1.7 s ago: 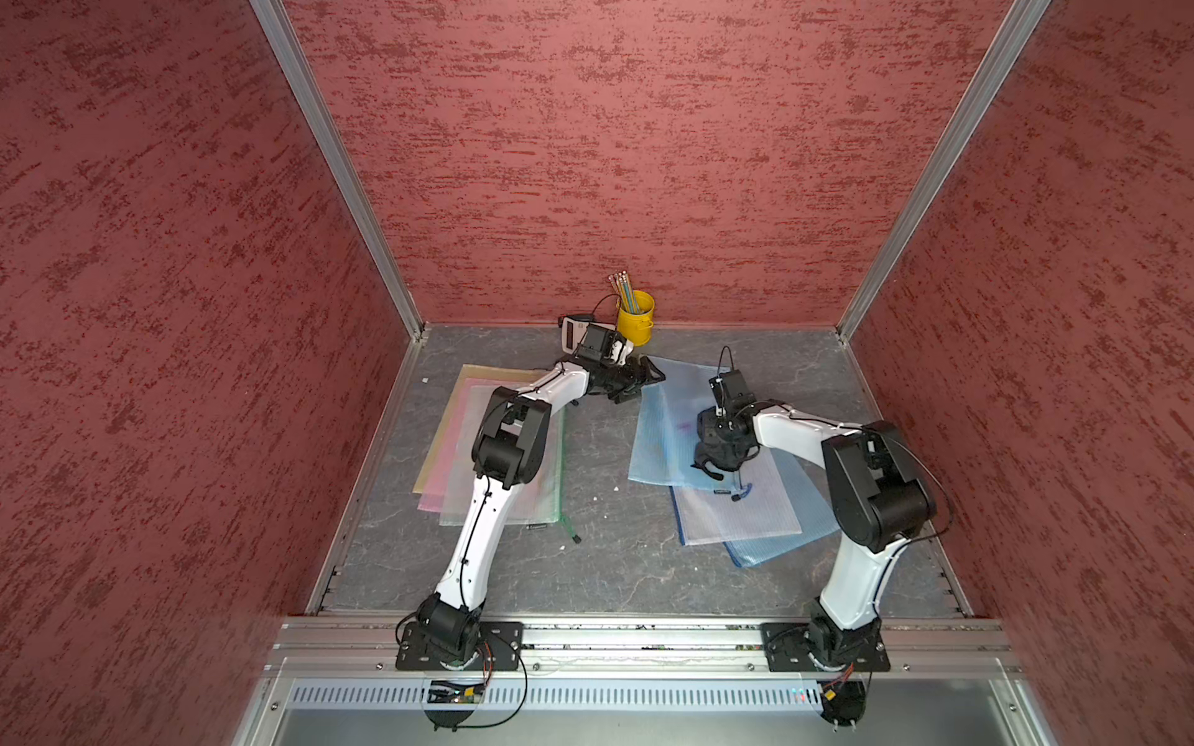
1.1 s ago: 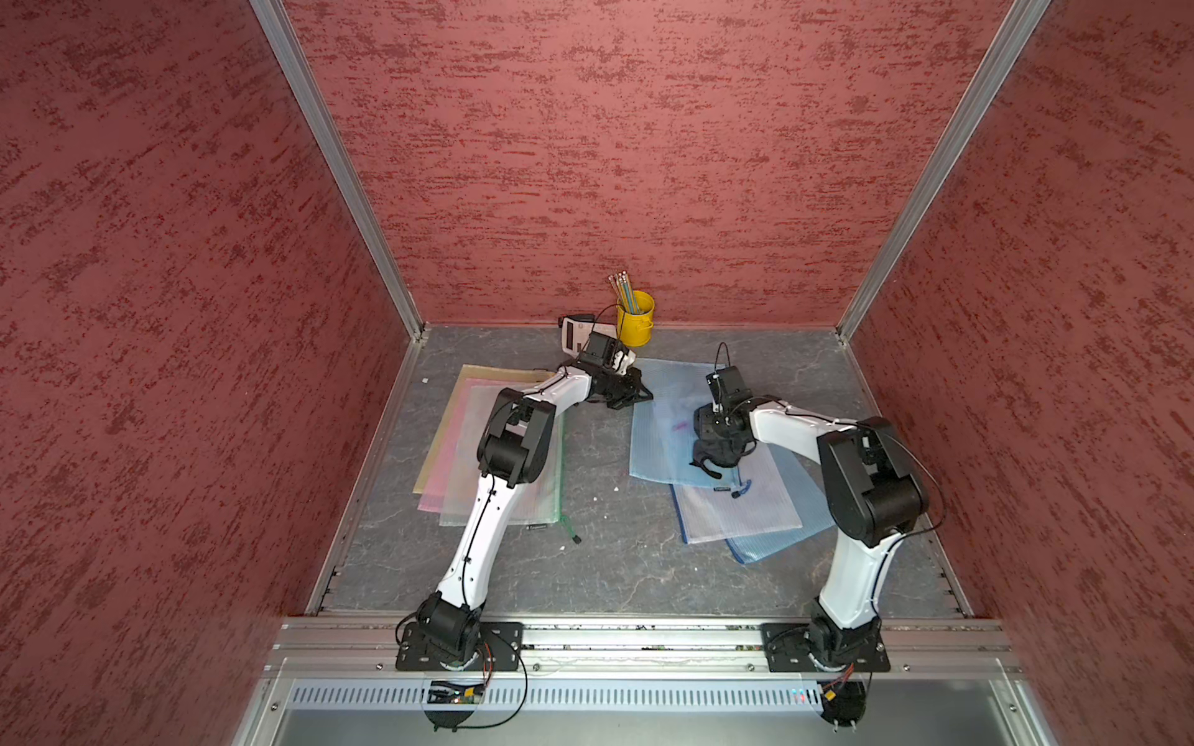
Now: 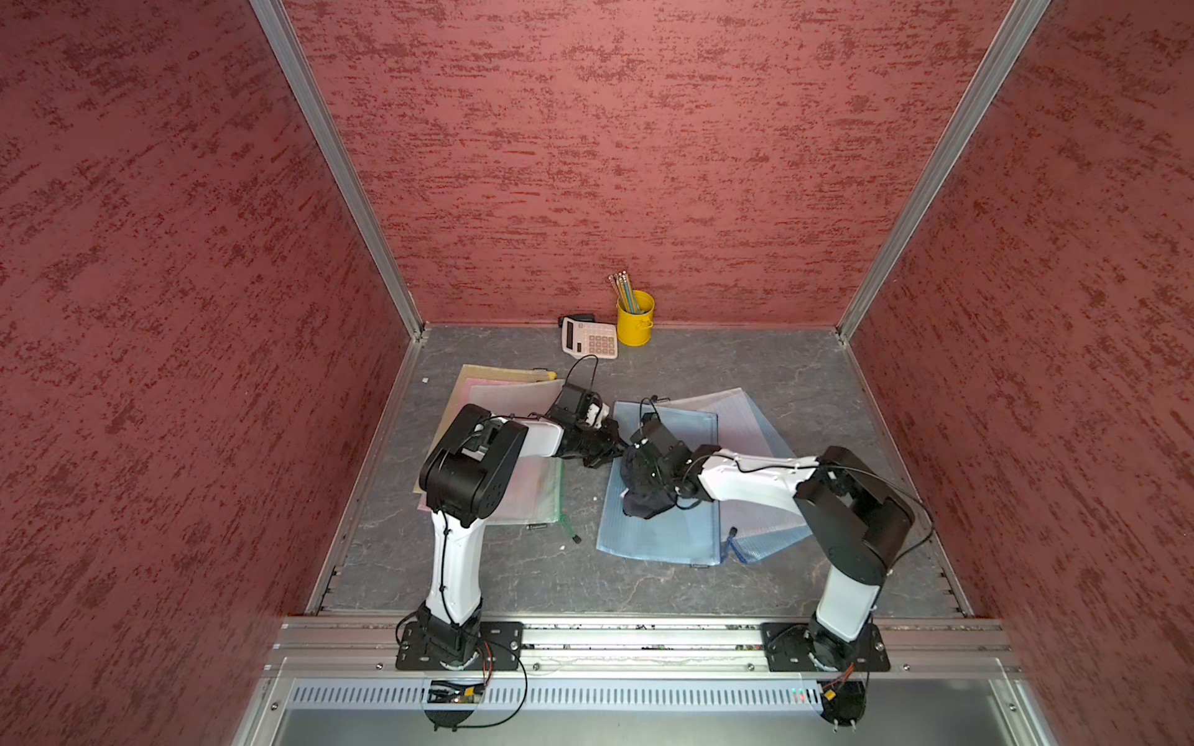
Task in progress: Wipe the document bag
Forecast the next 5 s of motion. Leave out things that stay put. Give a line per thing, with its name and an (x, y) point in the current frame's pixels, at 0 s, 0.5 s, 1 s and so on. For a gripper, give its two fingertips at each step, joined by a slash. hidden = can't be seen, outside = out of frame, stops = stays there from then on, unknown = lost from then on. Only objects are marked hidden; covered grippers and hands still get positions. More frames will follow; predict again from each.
dark grey cloth: (645, 485) (647, 482) (649, 480) (647, 482) (644, 486) (644, 493) (670, 530) (685, 479) (707, 465) (729, 460) (735, 451)
blue mesh document bag: (662, 485) (661, 486) (659, 486) (659, 486) (660, 484) (660, 483) (659, 490) (660, 497) (640, 489) (609, 478) (562, 476)
robot's left gripper: (632, 453)/(632, 452) (631, 451)/(631, 451) (629, 452)/(630, 452) (630, 453)/(631, 452) (630, 452)/(630, 452) (630, 452)/(630, 452) (624, 459)/(624, 459) (619, 469)/(619, 468) (617, 472)/(618, 472) (584, 433)/(584, 433) (571, 413)/(572, 413)
robot's right gripper: (637, 474)/(640, 473) (648, 498)/(651, 499) (664, 465)/(668, 466) (653, 469)/(657, 469) (680, 511)/(684, 511) (642, 471)/(646, 471) (669, 518)/(673, 518) (672, 445)/(675, 445) (672, 431)/(676, 431) (730, 424)/(734, 424) (741, 423)/(744, 423)

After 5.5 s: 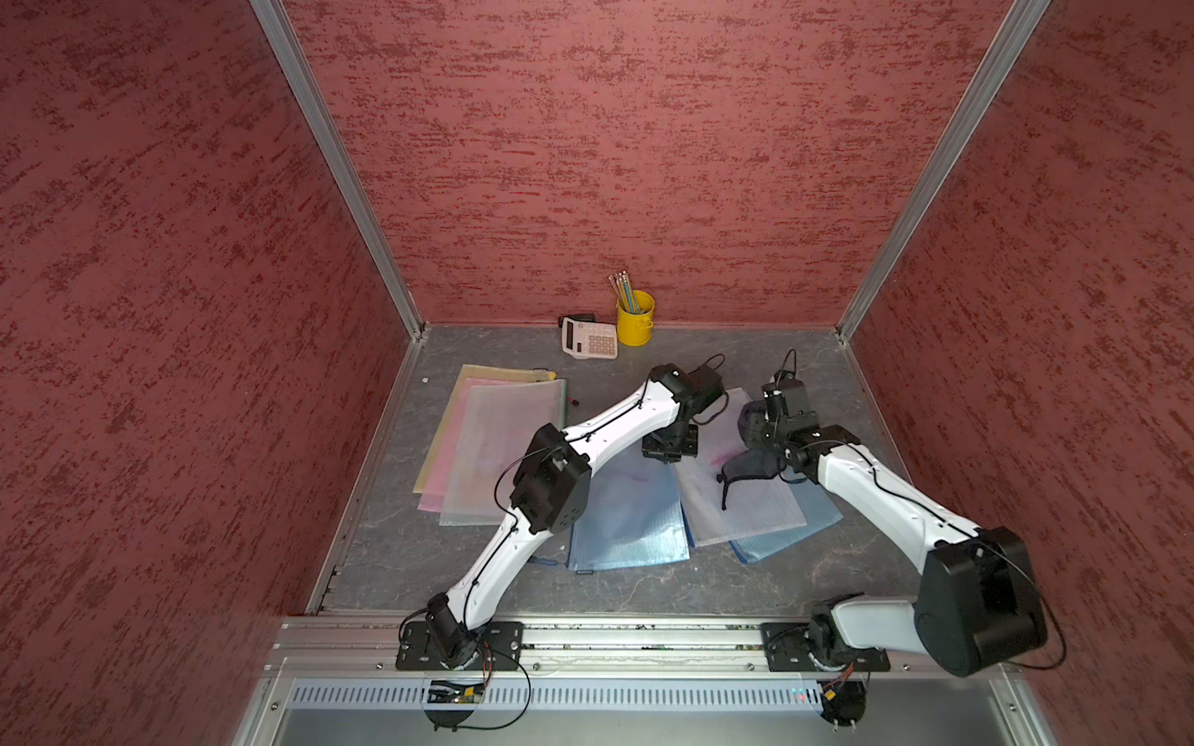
dark grey cloth: (754, 451) (750, 442) (704, 423) (667, 459) (668, 462) (669, 463) (671, 462) (662, 460) (621, 464) (642, 479) (645, 465)
robot's left gripper: (666, 459)/(667, 459) (642, 444)/(674, 436) (587, 450)/(617, 434) (577, 449)/(609, 434) (562, 444)/(594, 427) (554, 440)/(586, 424) (574, 437)/(584, 432) (585, 435)/(586, 435) (593, 443)/(594, 442) stops
robot's right gripper: (758, 426)/(762, 426) (765, 417)/(768, 418) (690, 396)/(694, 396) (669, 438)/(673, 437) (673, 442)/(677, 442) (674, 444)/(677, 443) (673, 444)/(676, 444) (666, 422)/(669, 421) (622, 456)/(625, 455) (665, 481)/(668, 481) (616, 433)/(619, 432)

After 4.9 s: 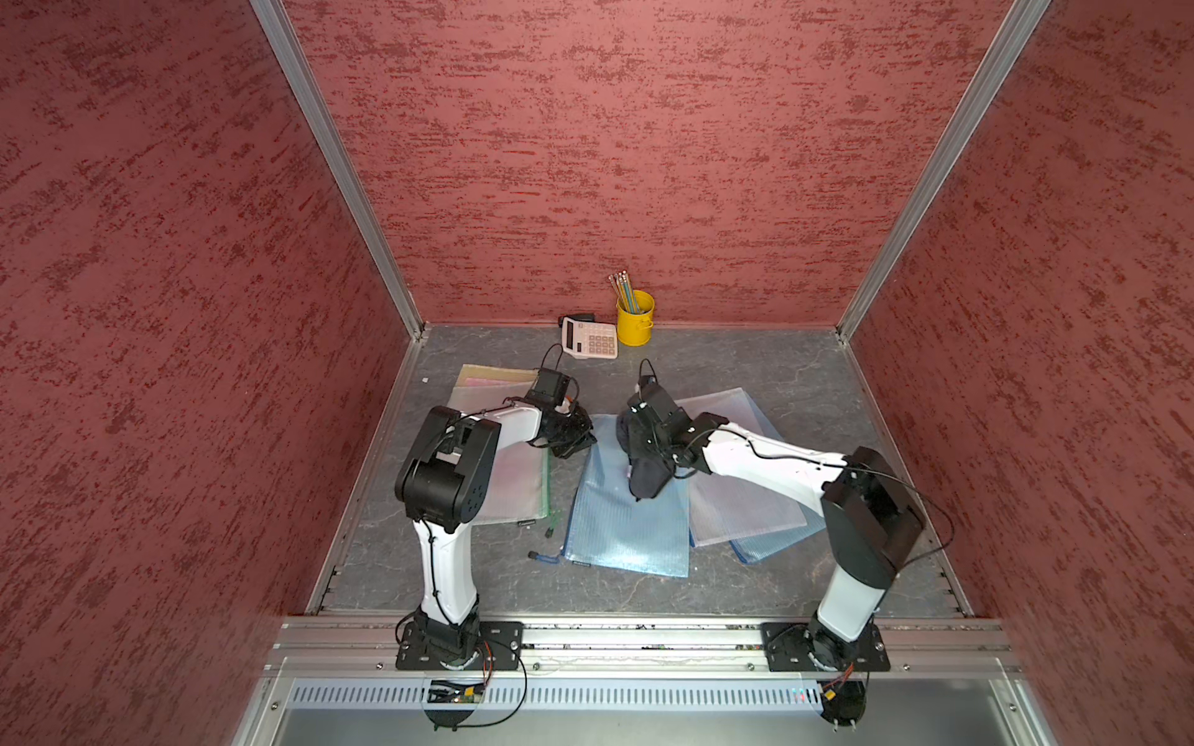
dark grey cloth: (644, 457) (652, 498) (675, 518) (635, 471) (672, 529) (634, 469) (666, 490) (676, 471) (668, 474) (624, 519) (633, 530)
robot's right gripper: (634, 437)/(637, 436) (625, 476)/(628, 475) (662, 470)/(666, 470) (627, 456)/(630, 456) (666, 515)/(670, 515) (626, 445)/(629, 445) (681, 515)/(684, 515) (617, 448)/(621, 447) (694, 427)/(698, 427) (615, 518)/(618, 517) (661, 540)/(665, 540)

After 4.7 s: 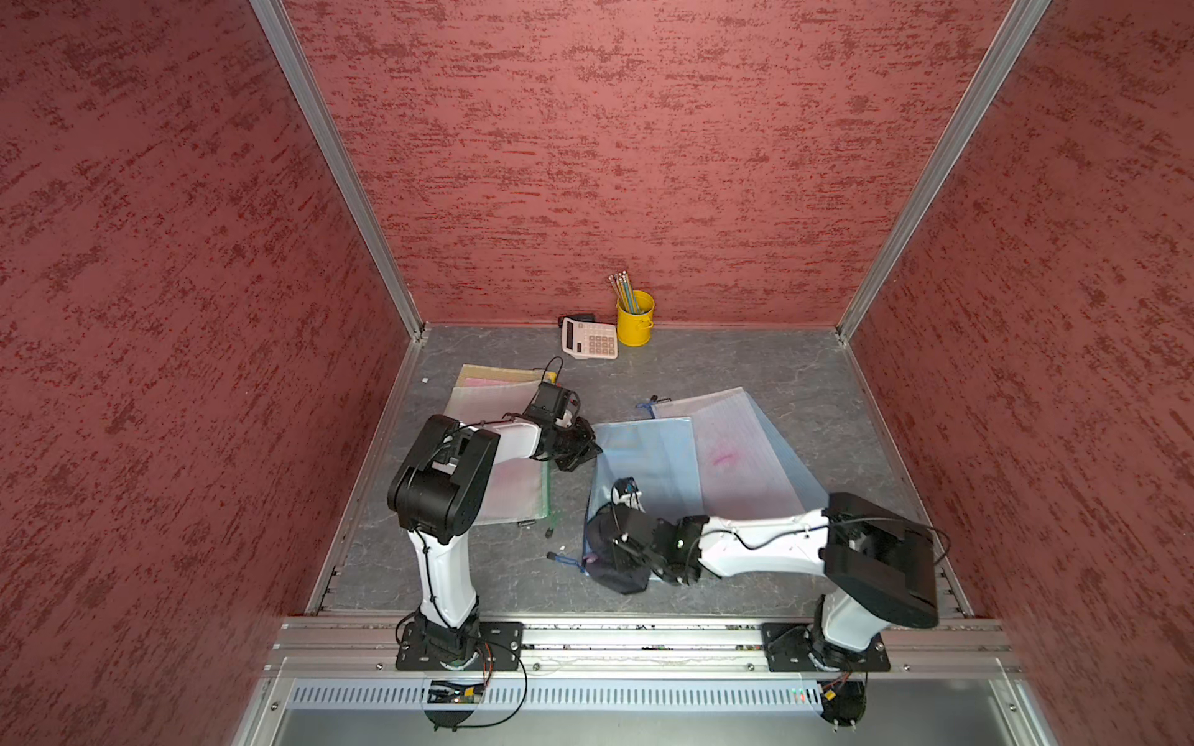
dark grey cloth: (618, 550) (644, 517) (677, 573) (649, 451) (696, 446) (714, 441) (718, 438) (734, 448) (750, 457) stops
blue mesh document bag: (645, 502) (645, 504) (645, 505) (644, 515) (617, 501) (570, 483) (520, 466) stops
robot's left gripper: (599, 452)/(600, 451) (598, 455)/(598, 455) (597, 456)/(598, 455) (600, 460)/(601, 459) (603, 456)/(604, 455) (515, 400)/(516, 400) (468, 419)/(476, 413) (513, 397)/(542, 383) (638, 451)/(668, 437) (662, 444)/(689, 431) (675, 442)/(678, 441)
robot's right gripper: (615, 548)/(618, 547) (629, 485)/(633, 485) (675, 542)/(679, 542) (638, 421)/(642, 421) (699, 432)/(703, 432) (714, 402)/(717, 402) (718, 401)/(722, 401) (765, 392)/(768, 393) (758, 442)/(762, 443) (748, 451)/(751, 451) (745, 449)/(749, 450)

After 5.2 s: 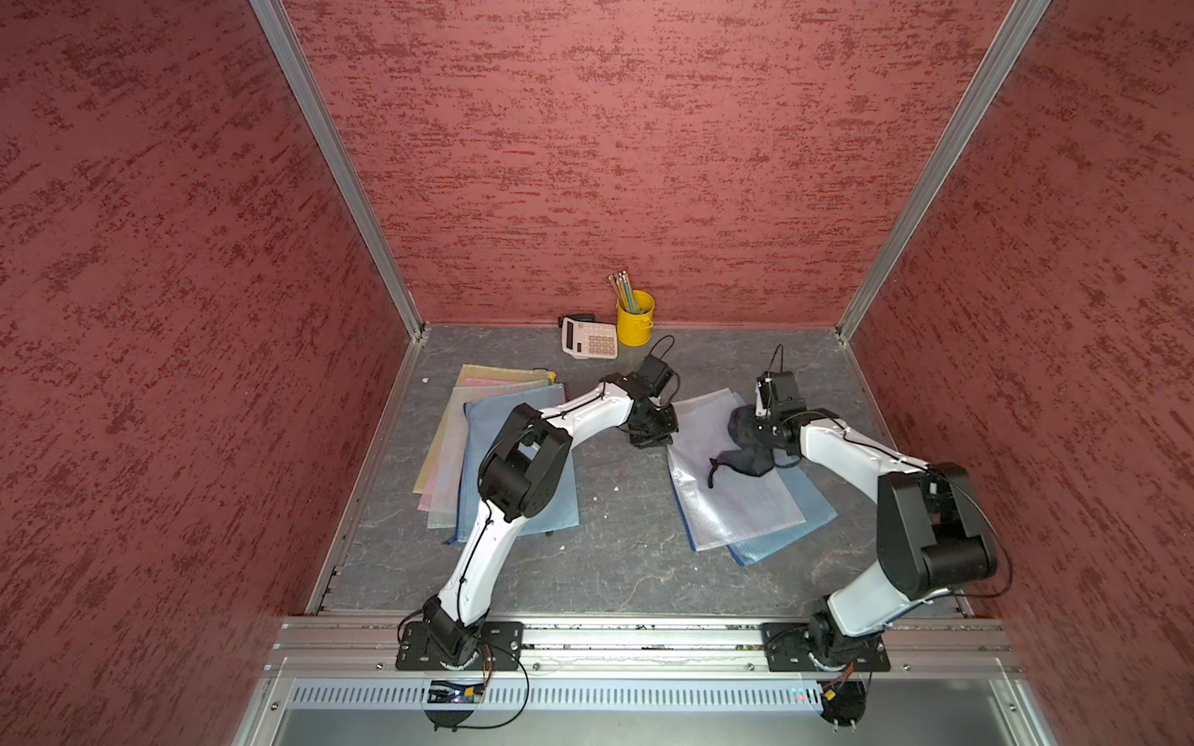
dark grey cloth: (746, 449) (690, 448) (720, 459) (722, 470) (723, 473) (720, 457) (684, 464) (687, 480) (699, 468) (662, 483) (695, 514)
translucent white document bag: (729, 470) (694, 490) (707, 489) (707, 489) (710, 488) (703, 479) (689, 485) (689, 483) (685, 485) (683, 486) (675, 490)
blue document bag: (754, 485) (720, 509) stops
robot's left gripper: (669, 442)/(672, 441) (645, 450)/(647, 449) (653, 447)/(669, 440) (649, 456)/(666, 451) (658, 468)/(662, 467) (657, 446)/(658, 446) (636, 470)/(637, 470) (636, 469)/(637, 469) (632, 470)/(633, 470) stops
robot's right gripper: (746, 429)/(749, 429) (687, 427)/(691, 427) (717, 439)/(721, 439) (721, 451)/(725, 451) (717, 460)/(720, 460) (731, 419)/(734, 419) (668, 454)/(671, 453) (694, 466)/(698, 467) (670, 424)/(674, 424) (661, 469)/(665, 470) (698, 488)/(702, 488)

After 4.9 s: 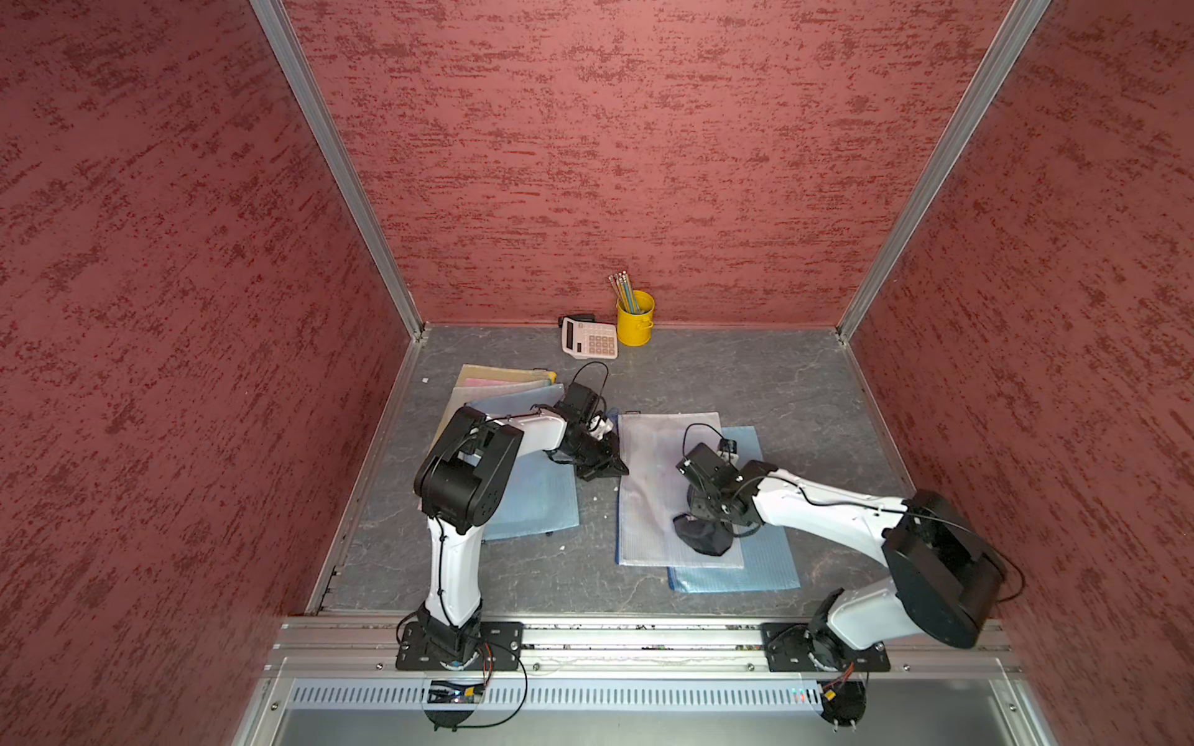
dark grey cloth: (705, 522) (655, 481) (705, 500) (655, 481) (681, 491) (651, 446) (697, 445) (667, 477) (690, 489) (687, 500) (688, 513)
robot's right gripper: (707, 504)/(711, 505) (646, 459)/(649, 459) (716, 483)/(719, 484) (636, 464)/(639, 464) (708, 482)/(712, 482) (634, 432)/(637, 432) (715, 418)/(718, 419) (648, 478)/(652, 478) (691, 477)/(694, 478) (680, 461)/(684, 461) (704, 492)/(708, 492)

